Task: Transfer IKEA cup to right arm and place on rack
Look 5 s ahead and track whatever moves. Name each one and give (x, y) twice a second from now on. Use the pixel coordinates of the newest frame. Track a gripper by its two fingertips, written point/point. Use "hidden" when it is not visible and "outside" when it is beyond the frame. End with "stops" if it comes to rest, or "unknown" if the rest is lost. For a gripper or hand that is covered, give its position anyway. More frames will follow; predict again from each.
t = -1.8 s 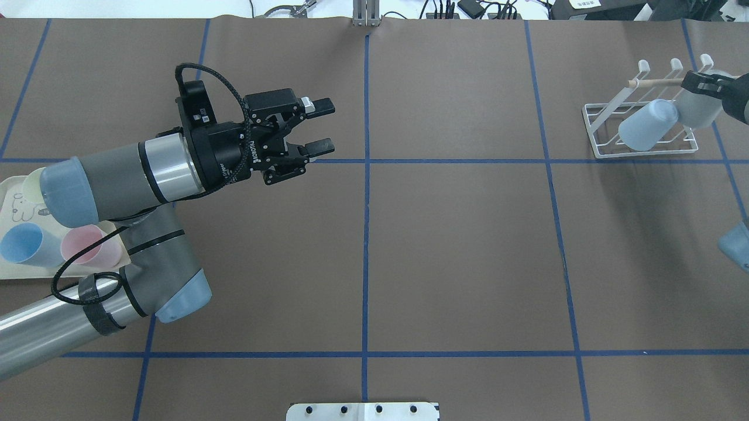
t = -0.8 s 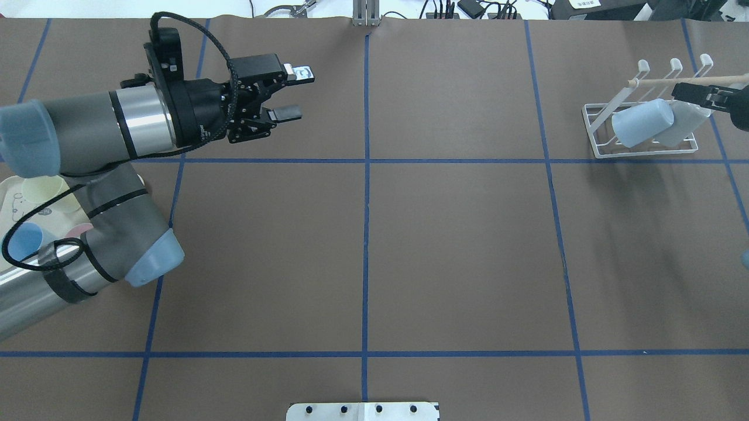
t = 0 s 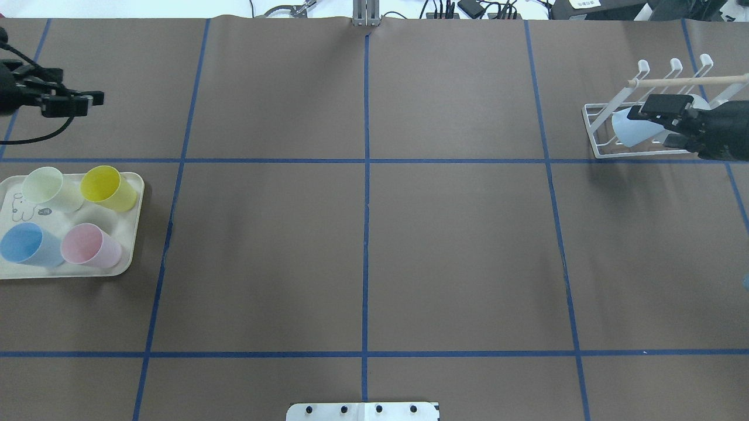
cream white cup: (52, 191) (52, 191) (52, 191) (52, 191) (52, 191) (52, 191) (52, 191) (46, 193) (19, 148) (124, 143) (253, 146)
robot's left gripper: (69, 76)/(107, 97) (3, 111)/(43, 136) outside/(37, 160) (4, 160)/(42, 173) (3, 165)/(42, 176) (5, 172)/(43, 183) (22, 185)/(46, 192) (31, 189)/(33, 189) outside (47, 120)/(49, 120) (243, 151)/(244, 150)
robot's right gripper: (632, 113)/(666, 138) (610, 132)/(643, 158) (596, 138)/(625, 166) (585, 147)/(614, 174) (582, 148)/(612, 175) (581, 148)/(611, 175) (580, 148)/(610, 175) (580, 148)/(609, 175) (577, 148)/(607, 175) (570, 143)/(599, 171) (547, 137)/(574, 167)

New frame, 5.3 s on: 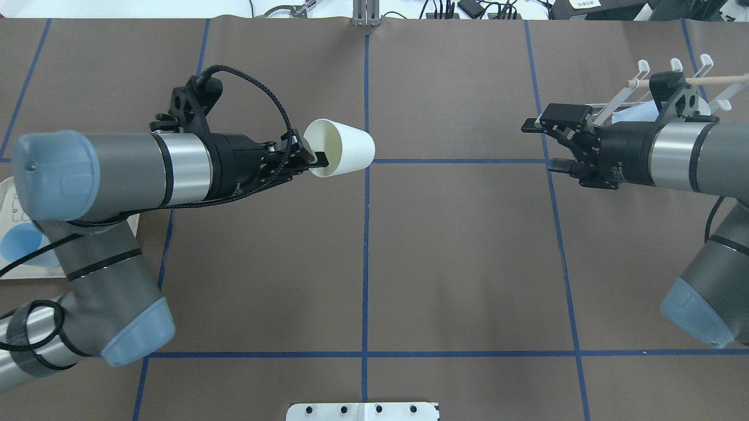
cream white cup: (339, 147) (370, 139) (401, 131) (427, 124) (432, 125) (436, 124) (436, 124) (466, 126) (579, 123) (692, 115) (730, 103)
robot's left gripper: (323, 159)/(325, 158) (372, 152)/(372, 151) (403, 148)/(403, 146) (416, 144)/(416, 142) (420, 148)/(421, 146) (425, 146)/(425, 144) (420, 153)/(426, 133) (392, 137)/(404, 88) (374, 121)/(392, 76) stops
robot's right gripper: (524, 126)/(548, 162) (485, 95)/(500, 147) (451, 92)/(463, 153) (437, 96)/(449, 159) (439, 84)/(445, 150) (437, 80)/(442, 145) (434, 88)/(438, 135) (456, 89)/(462, 132) (587, 91)/(602, 117) (692, 83)/(726, 94) (738, 73)/outside

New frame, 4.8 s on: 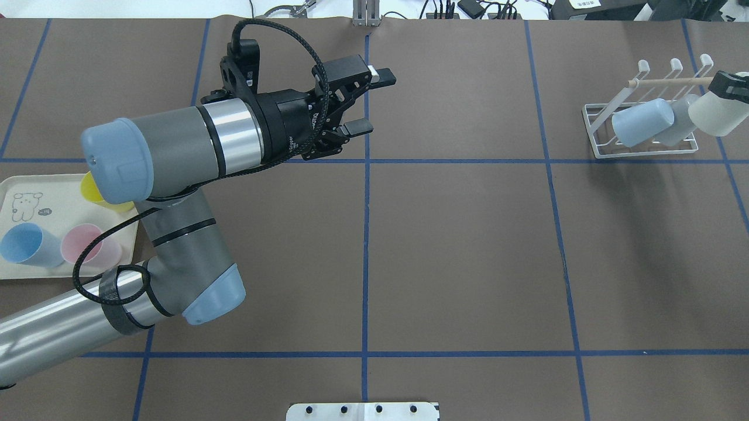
cream white cup: (721, 108) (741, 98) (740, 92) (739, 94) (741, 97) (741, 100) (738, 107) (731, 114) (723, 120) stops
robot's left gripper: (371, 122)/(391, 78) (369, 124)/(390, 81) (370, 126)/(390, 83) (371, 126)/(391, 84) (371, 126)/(391, 83) (371, 126)/(392, 83) (372, 125)/(392, 82) (372, 125)/(392, 82) (372, 124)/(392, 81) (352, 115)/(383, 83) (241, 99)/(285, 100)
robot's right gripper: (720, 77)/outside (748, 65)/outside (741, 57)/outside (742, 61)/outside (743, 64)/outside (744, 67)/outside (741, 75)/outside (740, 80)/outside (736, 87)/outside (735, 102)/outside (692, 124)/(738, 133)

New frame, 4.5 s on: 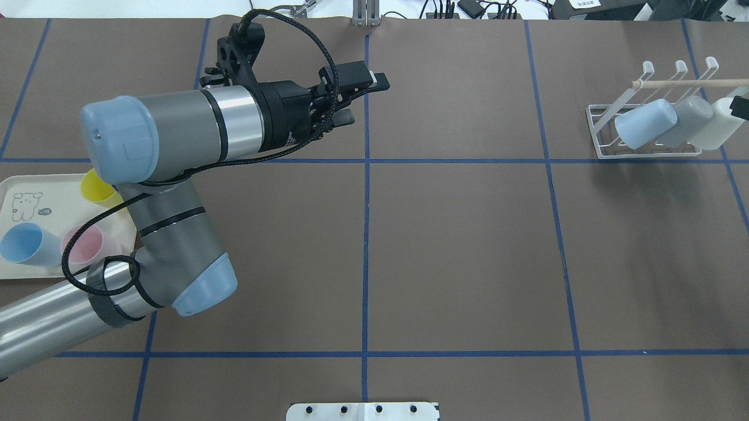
blue cup: (32, 246) (32, 246) (32, 246) (32, 246) (32, 246) (32, 246) (32, 246) (32, 246) (32, 246) (32, 246) (22, 230)
robot's left gripper: (353, 115)/(384, 83) (242, 99)/(286, 100) (83, 97)/(126, 119) outside/(36, 168) outside/(18, 192) outside/(17, 206) outside/(16, 220) outside/(18, 232) outside/(25, 241) (10, 236)/(26, 244) (11, 230)/(12, 231)
robot's right gripper: (735, 102)/outside (693, 123)/(739, 133) (648, 143)/(690, 153) (625, 156)/(665, 166) (616, 160)/(656, 170) (610, 160)/(649, 171) (608, 160)/(647, 171) stops

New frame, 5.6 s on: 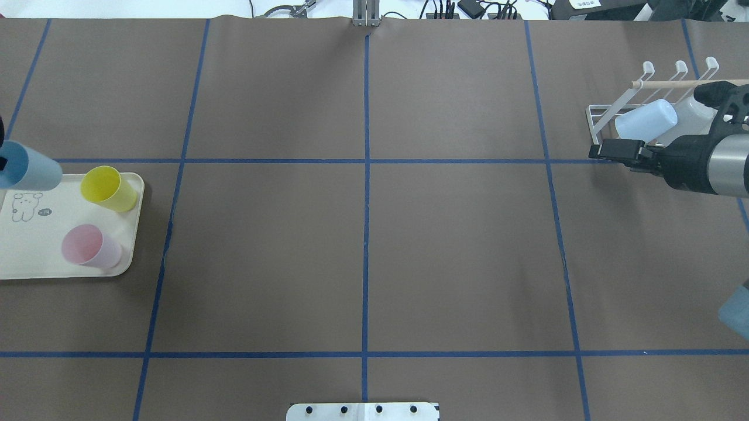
blue cup: (25, 166) (116, 111) (220, 103) (325, 102) (372, 99) (385, 95) (403, 91) (412, 91) (417, 96) stops
robot's left gripper: (1, 166)/(3, 166) (85, 107)/(86, 107) (233, 122)/(235, 122) (334, 121)/(334, 121) (361, 116)/(361, 115) (374, 113)/(374, 112) (391, 112)/(391, 111) (400, 113)/(400, 112) (404, 119)/(405, 117) (405, 119)/(406, 117) (403, 124)/(406, 112)
robot's right gripper: (592, 152)/(630, 164) (567, 141)/(603, 158) (527, 121)/(560, 147) (484, 107)/(514, 140) (440, 78)/(460, 132) (430, 63)/(439, 126) (430, 62)/(437, 126) (427, 59)/(434, 124) (427, 59)/(432, 122) (426, 61)/(430, 120) (422, 66)/(426, 113)

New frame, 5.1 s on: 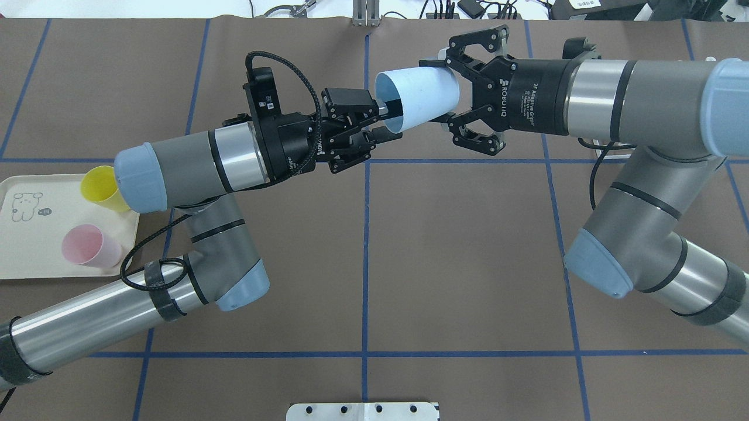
blue cup: (418, 96) (440, 90) (524, 73) (610, 46) (651, 48) (660, 50) (659, 49) (657, 51) (658, 54) (662, 58) (665, 61)
robot's left gripper: (402, 126)/(405, 110) (389, 130)/(395, 97) (385, 130)/(391, 97) (379, 132)/(385, 100) (377, 134)/(383, 103) stops
robot's right gripper: (422, 66)/(426, 113) (442, 61)/(447, 106) (521, 44)/(537, 75) (605, 18)/(635, 35) (652, 19)/(688, 27) (658, 25)/(694, 32) (655, 24)/(690, 31) (654, 24)/(688, 31) (652, 25)/(686, 32) (659, 33)/(693, 40) (656, 42)/(690, 49)

